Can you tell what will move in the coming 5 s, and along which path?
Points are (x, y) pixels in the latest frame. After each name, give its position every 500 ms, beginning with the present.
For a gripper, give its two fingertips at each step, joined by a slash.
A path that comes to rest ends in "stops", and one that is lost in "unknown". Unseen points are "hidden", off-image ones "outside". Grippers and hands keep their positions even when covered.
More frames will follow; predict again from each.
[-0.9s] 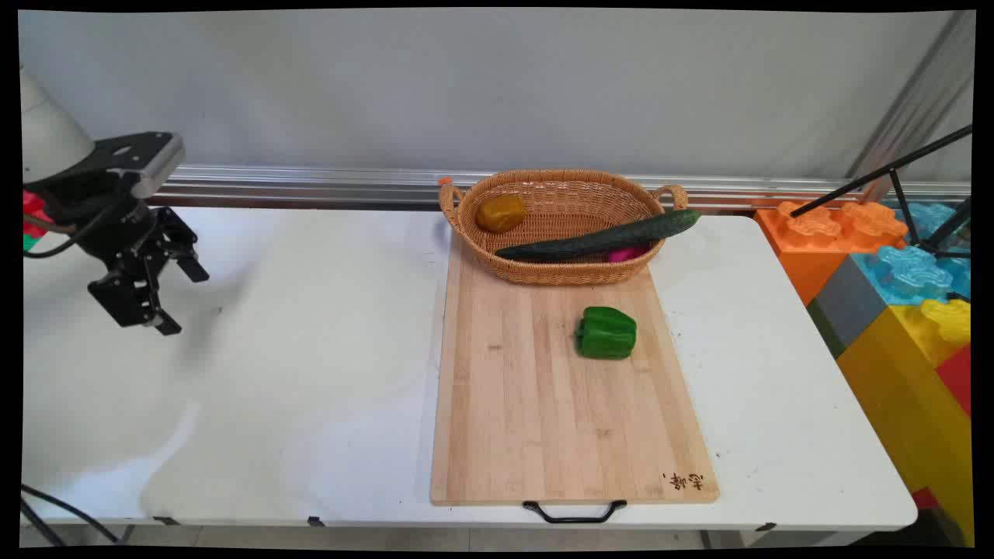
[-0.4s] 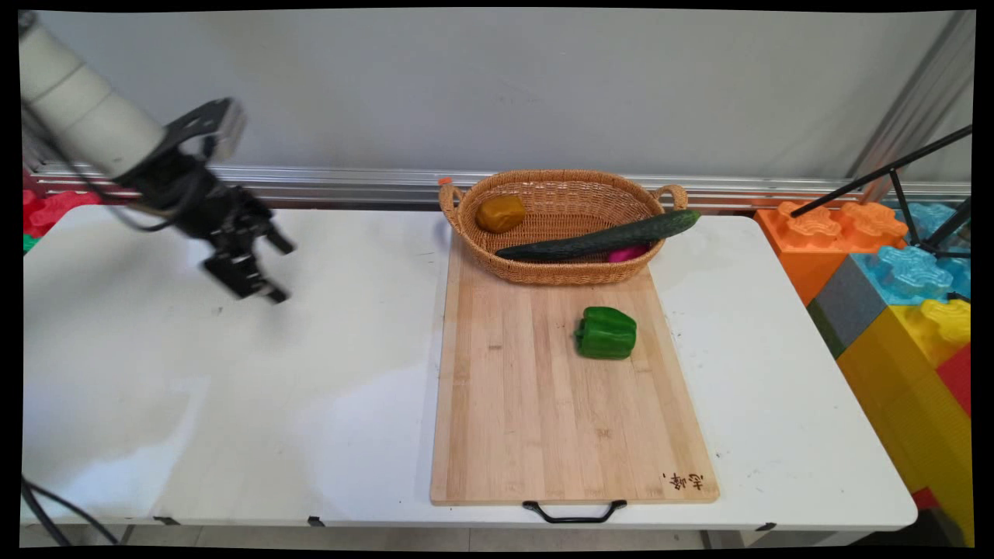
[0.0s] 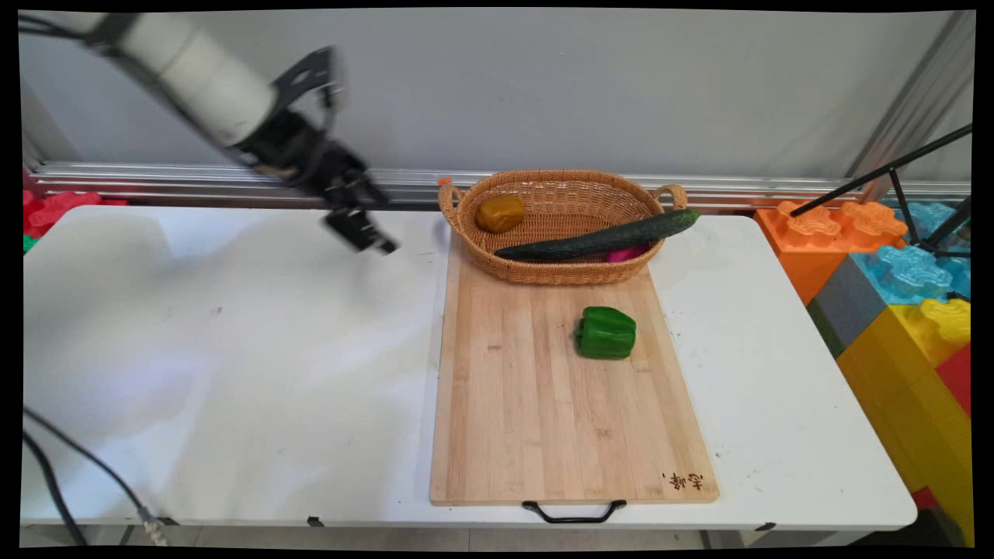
long green cucumber: (601, 241) (601, 241) (601, 241) (601, 238) (601, 234) (602, 229) (617, 188) (633, 168) (620, 245) (599, 322) (587, 356)
black two-finger robot gripper: (391, 248)/(385, 202) (502, 217)/(493, 171) (556, 217)/(544, 175) (568, 226)/(558, 193) (579, 235)/(572, 210) (591, 241)/(586, 224) (605, 203)/(599, 184) (618, 188)/(611, 166) (595, 264)/(591, 241) (570, 344)/(569, 314) (563, 389)/(562, 345)

